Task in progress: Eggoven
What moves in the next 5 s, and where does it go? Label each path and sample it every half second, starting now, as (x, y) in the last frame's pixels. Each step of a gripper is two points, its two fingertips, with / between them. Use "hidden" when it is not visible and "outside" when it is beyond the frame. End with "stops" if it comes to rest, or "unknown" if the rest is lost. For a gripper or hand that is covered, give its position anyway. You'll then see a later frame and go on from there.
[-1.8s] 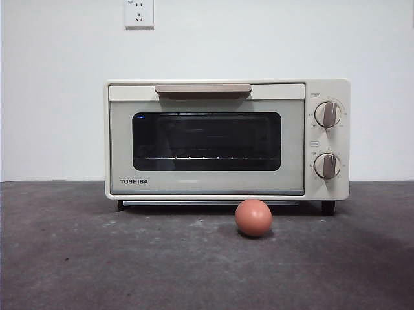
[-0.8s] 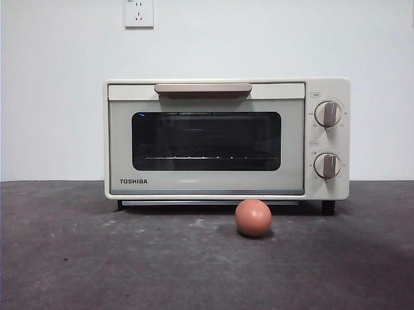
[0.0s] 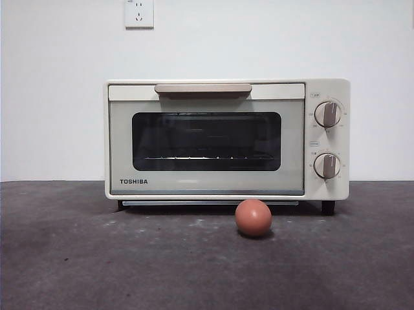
brown egg: (254, 218) (254, 218) (254, 218) (254, 218) (254, 218) (254, 218) (255, 218) (261, 185) (287, 54) (329, 1) hidden
left gripper: outside outside outside outside outside outside outside outside (100, 31)/(102, 27) (162, 58)/(165, 55) (188, 83)/(191, 79)
right gripper: outside outside outside outside (253, 145)/(292, 165) (227, 201)/(269, 209) (232, 227)/(272, 230) (237, 194)/(274, 196) (260, 57)/(298, 67) (301, 0)/(337, 9) outside

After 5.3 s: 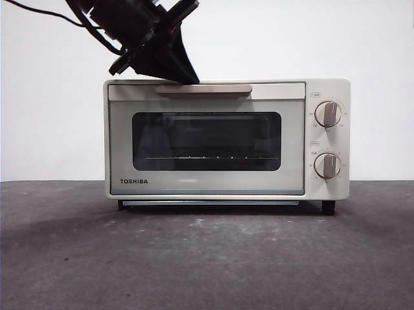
brown egg: hidden hidden (331, 2) (261, 77) (242, 134) (242, 151) (243, 152) (243, 152) (243, 152) (243, 152) (243, 145)
toaster oven door with window: (207, 139) (206, 146) (203, 203) (203, 208) (203, 208) (203, 208) (203, 208) (203, 208) (203, 208) (203, 208) (204, 185)
left gripper: (195, 85)/(199, 82) (221, 115)/(225, 111) (190, 45)/(194, 41) (109, 31)/(113, 27) (54, 64)/(58, 59) (41, 69)/(45, 63) (41, 68)/(46, 63) (51, 116)/(55, 110) (66, 191)/(69, 185) (87, 230)/(91, 225) (100, 209)/(103, 204)
right gripper: outside outside (305, 0)/(336, 17) (236, 79)/(271, 91) (221, 135)/(253, 141) (222, 154)/(253, 159) (223, 146)/(256, 152) outside outside outside outside

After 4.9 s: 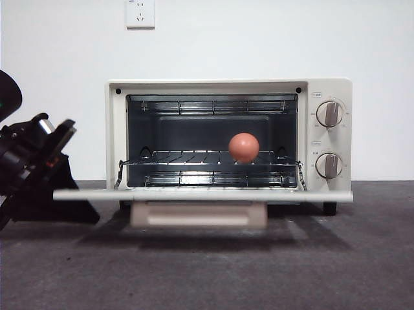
brown egg: (244, 147) (240, 138) (239, 145) stops
toaster oven door with window: (204, 198) (207, 139) stops
left gripper: (96, 223)/(99, 218) (115, 155)/(116, 151) (114, 140)/(116, 136) (101, 86)/(103, 81) (60, 22)/(63, 16) (47, 18)/(50, 12) (44, 21)/(48, 15) (33, 10)/(36, 4) outside outside outside
right gripper: outside outside outside outside (304, 2)/(322, 15) (297, 5)/(306, 14) (295, 8)/(299, 15) stops

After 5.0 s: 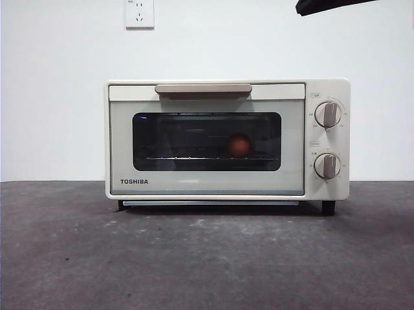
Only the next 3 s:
right gripper: (296, 8)/(301, 15) (294, 2)/(298, 8) (294, 1)/(299, 7) (314, 0)/(320, 2) outside outside outside

